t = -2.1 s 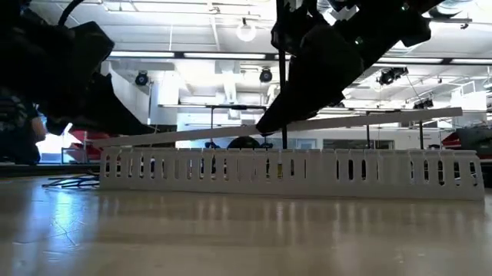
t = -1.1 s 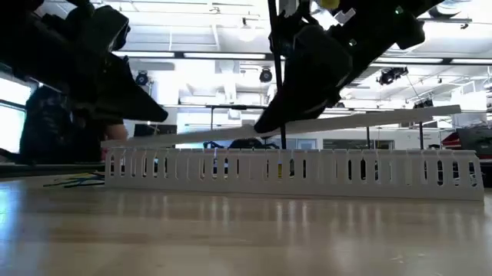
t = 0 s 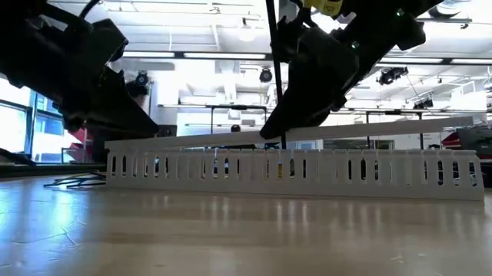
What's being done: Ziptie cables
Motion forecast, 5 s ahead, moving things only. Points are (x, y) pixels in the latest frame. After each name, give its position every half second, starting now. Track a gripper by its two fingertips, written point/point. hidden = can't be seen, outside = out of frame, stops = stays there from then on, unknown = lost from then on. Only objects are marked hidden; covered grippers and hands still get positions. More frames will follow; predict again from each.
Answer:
long gray duct cover: (288, 135) (291, 138) (294, 144) (295, 145) (286, 144) (276, 133) (265, 116) (255, 102) (254, 98) (251, 97) (272, 92)
gray slotted cable duct: (294, 172) (294, 172) (300, 172) (301, 172) (294, 172) (285, 172) (276, 171) (270, 171) stops
black zip tie: (278, 83) (278, 83) (280, 177) (279, 201) (311, 158) (326, 122) (324, 96) (331, 89) (327, 84) (327, 83) (329, 81)
bundle of colored wires: (271, 178) (272, 178) (276, 178) (277, 178) (272, 178) (264, 178) (256, 178) (249, 179) stops
left gripper: (156, 133)/(159, 129) (160, 140)/(163, 136) (159, 143)/(163, 139) (159, 143)/(162, 140) (158, 142)/(161, 139) (159, 115)/(162, 112) (162, 73)/(165, 68) (168, 42)/(171, 37) (162, 114)/(152, 86) (162, 110)/(149, 83) (176, 98)/(165, 73)
right gripper: (265, 139)/(260, 133) (267, 143)/(262, 136) (271, 144)/(267, 140) (286, 126)/(284, 123) (321, 145)/(318, 130) (329, 140)/(327, 121) (316, 113)/(315, 96) (306, 92)/(305, 77) (304, 89)/(303, 75) (303, 95)/(303, 75) (305, 103)/(307, 72)

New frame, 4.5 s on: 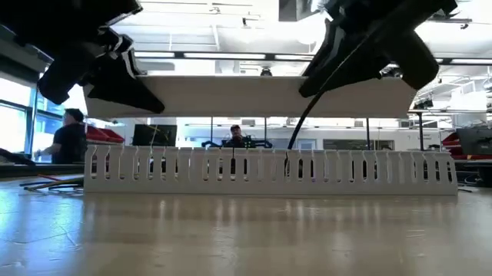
long gray duct cover: (251, 97) (272, 92) (294, 88) (311, 85) (315, 103) (291, 96) (258, 106) (253, 121) (252, 124) stops
black zip tie: (327, 83) (329, 81) (332, 79) (334, 77) (334, 77) (334, 77) (335, 77) (336, 77) (339, 78) (343, 80) (347, 84)
left gripper: (162, 110)/(149, 83) (176, 98)/(165, 73) (190, 86)/(180, 63) (201, 75)/(193, 54) (175, 42)/(177, 32) (137, 14)/(142, 10) (107, 46)/(111, 41) (99, 97)/(103, 92) (101, 118)/(105, 113) (111, 123)/(115, 118) (117, 130)/(120, 126)
right gripper: (303, 95)/(303, 75) (305, 103)/(307, 72) (307, 111)/(311, 69) (308, 117)/(314, 65) (329, 132)/(322, 113) (319, 129)/(308, 124) (297, 137)/(285, 131) (293, 146)/(281, 140) (295, 148)/(284, 143) (300, 152)/(286, 146) (304, 153)/(289, 146)

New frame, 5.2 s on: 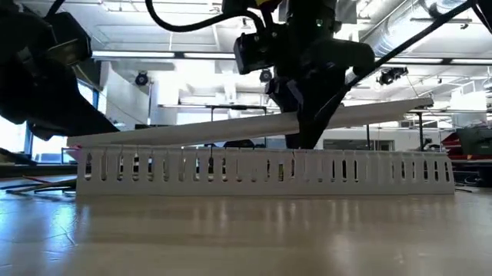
long gray duct cover: (251, 126) (254, 133) (268, 142) (264, 140) (274, 130) (279, 126) (278, 120) (274, 117) (272, 117) (269, 120) (266, 124)
gray slotted cable duct: (265, 172) (271, 172) (284, 172) stops
black zip tie: (349, 86) (351, 83) (347, 79) (347, 78) (351, 77) stops
bundle of colored wires: (244, 180) (248, 180) (261, 181) stops
left gripper: (118, 135)/(121, 131) (123, 138)/(125, 135) (128, 138)/(131, 135) (128, 137)/(131, 134) (127, 135)/(129, 132) (141, 94)/(145, 88) (154, 73)/(157, 63) (184, 95)/(179, 80) (185, 114)/(181, 101) (184, 124)/(180, 111) (185, 132)/(180, 119)
right gripper: (305, 153)/(290, 146) (312, 153)/(293, 146) (313, 159)/(296, 147) (313, 159)/(298, 146) (314, 155)/(298, 146) (318, 154)/(303, 144) (315, 150)/(300, 142) (310, 149)/(296, 139) (309, 149)/(295, 139) (319, 139)/(302, 131) (331, 126)/(310, 121)

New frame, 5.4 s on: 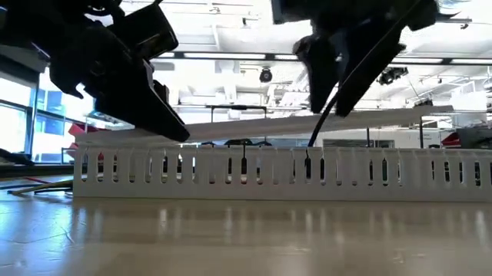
long gray duct cover: (263, 127) (273, 99) (274, 93) (274, 94) (278, 94) (292, 100) (281, 123) (277, 122) (276, 122) (278, 128) (283, 130)
left gripper: (186, 139)/(181, 125) (185, 109)/(184, 95) (185, 104)/(184, 90) (184, 106)/(184, 90) (186, 103)/(187, 88) (146, 73)/(123, 21) (125, 92)/(128, 87) (119, 115)/(121, 111) (113, 131)/(115, 128) (111, 134)/(113, 131) (118, 133)/(121, 129)
right gripper: (341, 116)/(316, 113) (357, 35)/(330, 42) (355, 55)/(330, 61) (349, 100)/(326, 101) (354, 111)/(334, 114) (352, 114)/(335, 117) (347, 138)/(331, 138) (349, 137)/(330, 138) (351, 136)/(331, 138) (354, 143)/(335, 143) (358, 148)/(339, 146)

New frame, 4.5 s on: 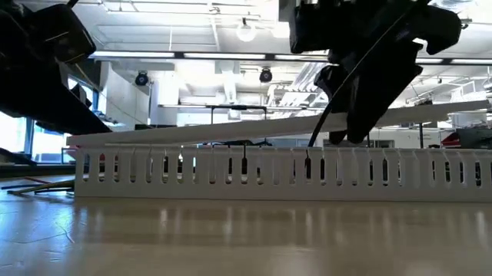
long gray duct cover: (278, 128) (283, 130) (288, 132) (297, 136) (303, 140) (305, 143) (307, 146) (309, 146) (308, 148) (295, 147) (292, 147)
gray slotted cable duct: (288, 173) (294, 173) (297, 173) (304, 174) (310, 174) (312, 175) (315, 176) (316, 176) (315, 176) (300, 174) (297, 174)
black zip tie: (353, 74) (354, 75) (355, 75) (372, 78) (391, 110) (406, 159) (417, 199) (417, 200) (414, 200) (378, 208) (369, 210)
bundle of colored wires: (264, 182) (270, 182) (273, 182) (280, 182) (285, 183) (287, 183) (289, 184) (291, 184) (289, 184) (274, 183) (271, 182)
left gripper: (111, 134)/(113, 131) (118, 133)/(121, 129) (150, 134)/(154, 131) (180, 138)/(183, 135) (212, 140)/(215, 137) (256, 140)/(259, 136) (292, 141)/(296, 136) (293, 141)/(297, 136) (289, 141)/(293, 136) (194, 101)/(197, 96) (63, 155)/(68, 151)
right gripper: (354, 143)/(335, 143) (358, 148)/(339, 146) (360, 150)/(341, 148) (375, 151)/(354, 148) (391, 157)/(366, 148) (400, 165)/(372, 148) (400, 165)/(369, 146) (426, 128)/(401, 123) (450, 140)/(442, 137) (470, 114)/(466, 111) outside

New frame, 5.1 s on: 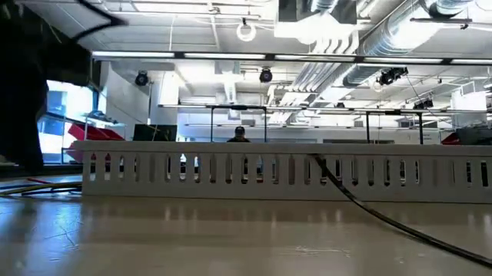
long gray duct cover: (292, 147) (303, 148) (309, 149) (308, 149) (293, 152) (270, 154) (266, 154) stops
gray slotted cable duct: (297, 174) (304, 174) (309, 174) (308, 174) (293, 172) (270, 170) (266, 169) stops
black zip tie: (369, 210) (378, 207) (384, 205) (384, 205) (346, 201) (315, 189) stops
bundle of colored wires: (271, 182) (278, 182) (282, 182) (282, 182) (274, 180) (264, 177) stops
left gripper: (36, 172)/(42, 167) (77, 179)/(81, 175) (110, 158)/(114, 153) (133, 93)/(137, 86) (139, 139)/(143, 133) (143, 146)/(147, 141) (129, 38)/(134, 31) (105, 29)/(109, 23) (111, 36)/(114, 30) (122, 47)/(125, 40) (125, 55)/(128, 49)
right gripper: outside outside outside (461, 116)/(457, 109) (401, 137)/(397, 132) (340, 140)/(336, 136) (357, 97)/(354, 92) (379, 81)/(376, 72) (393, 74)/(390, 66) (402, 70)/(399, 64) (401, 72)/(397, 65)

